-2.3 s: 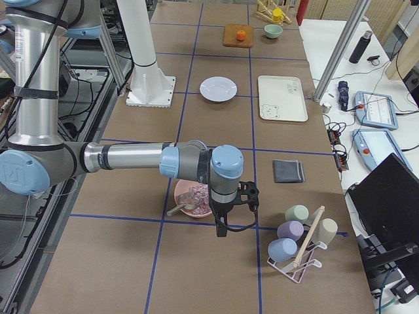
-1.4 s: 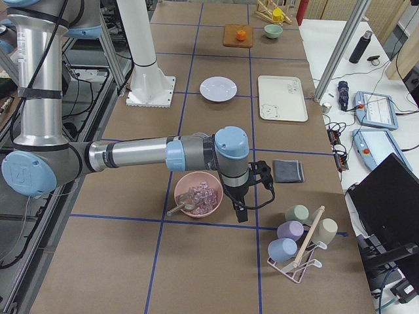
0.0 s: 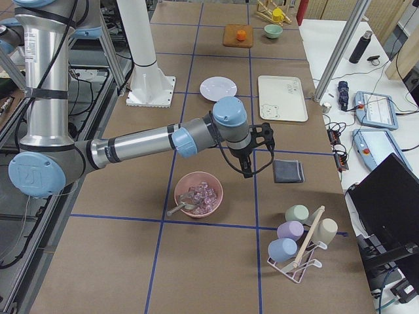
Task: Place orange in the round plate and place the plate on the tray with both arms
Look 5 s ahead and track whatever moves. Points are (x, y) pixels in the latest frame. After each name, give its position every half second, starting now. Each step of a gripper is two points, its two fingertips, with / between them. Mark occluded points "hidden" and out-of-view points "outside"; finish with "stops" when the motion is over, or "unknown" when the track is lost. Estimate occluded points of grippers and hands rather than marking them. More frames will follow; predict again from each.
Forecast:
orange: (241, 35) (241, 35) (241, 35) (241, 35) (241, 35) (241, 38) (242, 42) (233, 56) hidden hidden hidden
robot's left gripper: outside/(247, 4) (248, 18)/(245, 24) (244, 27)/(240, 33) (243, 32)/(240, 38) (242, 36)/(239, 41) (245, 34)/(241, 39) (244, 41)/(242, 46) (232, 58)/(231, 64) (223, 74)/(223, 81) (221, 82)/(220, 89) (220, 82)/(219, 90)
robot's right gripper: (244, 153)/(249, 174) (239, 135)/(239, 152) (234, 130)/(235, 147) (233, 129)/(234, 146) (233, 129)/(234, 146) (233, 126)/(235, 142) (236, 111)/(235, 127) (236, 96)/(231, 113) (230, 88)/(224, 104) (223, 85)/(218, 102) (219, 87)/(214, 104)

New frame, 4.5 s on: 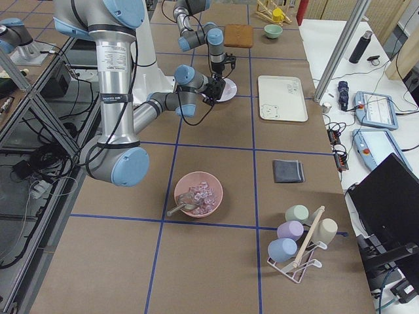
robot's left gripper: (220, 83)/(220, 90) (221, 81)/(220, 89) (235, 56)/(234, 64) (254, 22)/(249, 31) outside outside stops
robot's right gripper: (223, 85)/(217, 102) (218, 88)/(213, 104) (214, 88)/(209, 104) (212, 88)/(206, 102) (212, 87)/(206, 101) (212, 89)/(206, 103) (213, 90)/(205, 103) (213, 89)/(206, 101) stops

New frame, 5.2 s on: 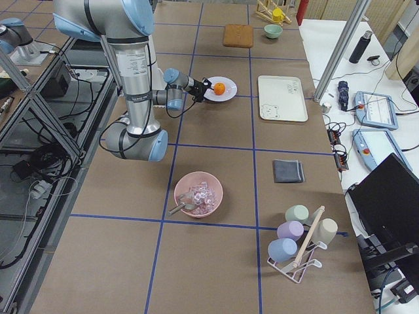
orange: (219, 89) (222, 87) (225, 85) (228, 83) (239, 81) (252, 78) (265, 78) (276, 84) (288, 90) (293, 93) (291, 93)
white round plate: (218, 89) (220, 87) (222, 85) (223, 82) (233, 79) (247, 76) (260, 75) (271, 81) (282, 87) (288, 90) (287, 91)
robot's right gripper: (213, 91)/(208, 100) (212, 94)/(210, 97) (214, 92)/(213, 94) (216, 86)/(216, 86) (220, 79)/(219, 79) (234, 71)/(233, 72) (253, 80)/(253, 81) (273, 85)/(273, 85) (278, 89)/(277, 90) (270, 81)/(265, 87) (261, 77)/(253, 90)

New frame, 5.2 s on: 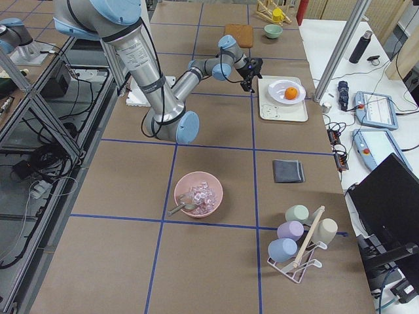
robot's right gripper: (261, 80)/(254, 93) (263, 99)/(261, 112) (263, 144)/(268, 160) (244, 182)/(251, 202) (227, 199)/(231, 222) (215, 208)/(218, 231) (211, 207)/(213, 230) (209, 206)/(212, 229) stops

